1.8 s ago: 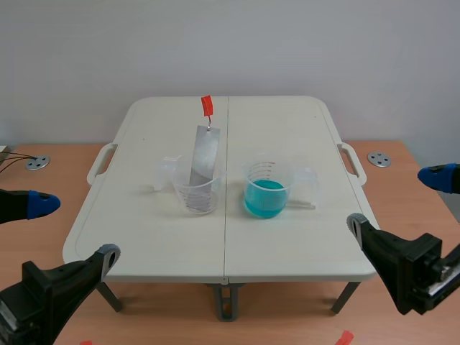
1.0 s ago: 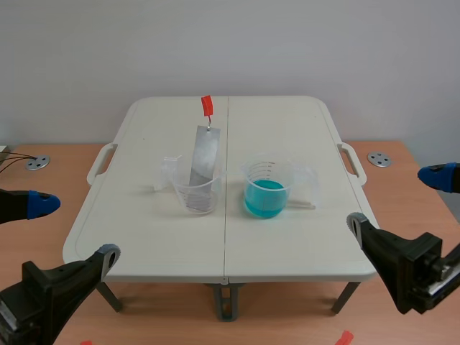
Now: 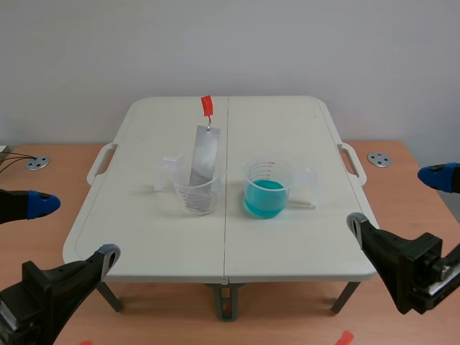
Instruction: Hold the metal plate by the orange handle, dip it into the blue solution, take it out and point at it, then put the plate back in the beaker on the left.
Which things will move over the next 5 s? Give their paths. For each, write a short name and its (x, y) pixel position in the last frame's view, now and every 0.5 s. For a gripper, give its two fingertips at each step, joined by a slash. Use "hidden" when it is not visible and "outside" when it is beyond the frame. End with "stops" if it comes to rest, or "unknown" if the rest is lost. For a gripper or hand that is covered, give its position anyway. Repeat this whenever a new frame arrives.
robot's left gripper: (61, 211)/(114, 253) (61, 212)/(114, 253) (84, 240)/(84, 240) outside outside outside stops
robot's right gripper: (365, 217)/(431, 178) (364, 201)/(431, 162) (361, 165)/(429, 134) (316, 131)/(377, 105) (273, 119)/(327, 102) (240, 114)/(287, 105) (221, 98)/(267, 95) (191, 99)/(236, 97) (178, 98)/(223, 98) (187, 104)/(217, 102) (192, 104)/(214, 102)

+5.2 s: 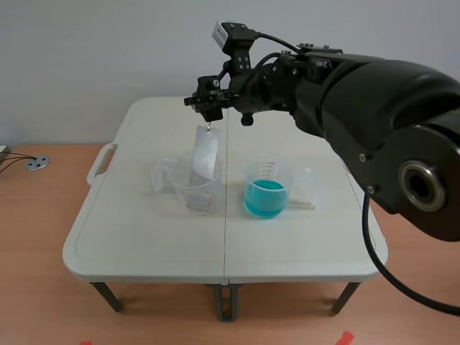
metal plate with orange handle: (203, 162) (203, 160) (201, 155) (191, 149) (179, 140) (162, 111) (192, 68) (252, 46) (284, 48) (296, 66) (277, 85)
robot's left gripper: outside outside outside outside outside outside outside outside (57, 265)/(57, 265) (141, 183)/(141, 183) (233, 179)/(233, 179)
robot's right gripper: (196, 101)/(214, 99) (208, 100)/(208, 100) (200, 92)/(200, 92) (180, 94)/(180, 93) (163, 84)/(163, 84) (162, 42)/(162, 42) outside outside outside outside (298, 7)/(298, 7)

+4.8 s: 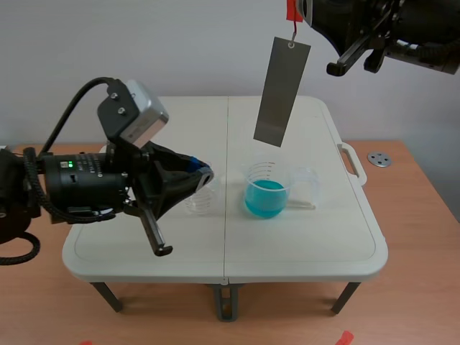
metal plate with orange handle: (282, 83) (271, 88) (274, 89) (275, 90) (276, 91) (276, 104) (275, 125) (274, 146) (274, 156) (274, 160) (275, 163)
robot's left gripper: (210, 178)/(210, 178) (247, 170)/(247, 170) (241, 153)/(241, 153) (237, 150)/(237, 150) (162, 153)/(162, 153) (53, 262)/(53, 262) outside outside outside outside outside
robot's right gripper: outside (294, 8)/(294, 8) (294, 8)/(294, 8) (294, 10)/(294, 10) (294, 12)/(294, 12) (294, 18)/(294, 18) (292, 43)/(292, 43) (284, 86)/(285, 86) (284, 111)/(285, 111) (284, 116)/(284, 116) (284, 116)/(284, 116)

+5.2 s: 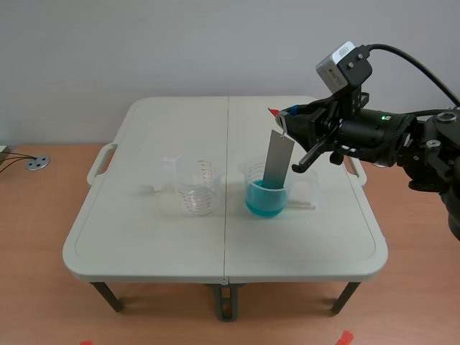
metal plate with orange handle: (275, 164) (275, 164) (274, 163) (270, 154) (271, 125) (272, 96) (274, 75) stops
robot's left gripper: outside outside outside outside outside outside (44, 328)/(44, 328) (118, 180)/(118, 180) (214, 154)/(214, 154) (244, 144)/(244, 144) (237, 139)/(237, 139)
robot's right gripper: (284, 116)/(284, 116) (284, 116)/(284, 116) (284, 116)/(284, 116) (282, 104)/(282, 104) (282, 68)/(283, 68) (283, 24)/(283, 24) outside stops

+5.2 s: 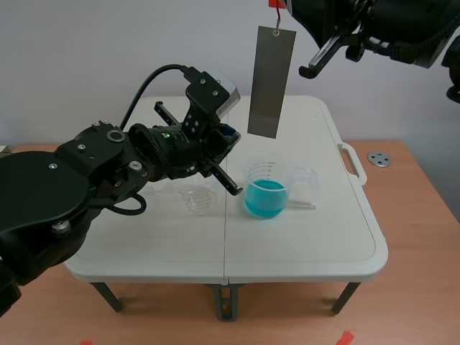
metal plate with orange handle: (271, 75) (272, 73) (262, 77) (253, 82) (225, 83) (193, 84) (193, 92) (193, 100) (191, 117) (192, 138) (194, 159)
robot's left gripper: (237, 140)/(237, 140) (232, 142)/(232, 142) (158, 174)/(158, 174) (74, 311)/(74, 311) outside outside outside stops
robot's right gripper: outside outside outside outside outside outside (192, 24)/(193, 24) (193, 24)/(193, 24) (188, 47)/(188, 47) (194, 84)/(195, 84) (191, 102)/(191, 102)

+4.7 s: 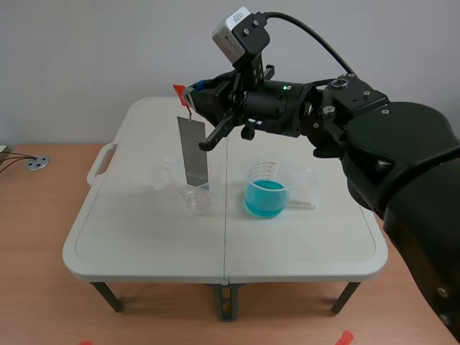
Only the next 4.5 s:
metal plate with orange handle: (193, 146) (195, 167) (186, 173) (179, 178) stops
robot's left gripper: outside outside outside outside outside outside outside (62, 205)/(143, 270) (126, 200)/(200, 267) (125, 203)/(198, 270)
robot's right gripper: (191, 92)/(191, 92) (189, 114)/(189, 114) (189, 121)/(189, 121) (199, 127)/(212, 114) (199, 109)/(237, 80) (257, 113)/(300, 84) (326, 143)/(380, 112) (376, 195)/(438, 164) (387, 231)/(450, 198) (387, 232)/(450, 199)

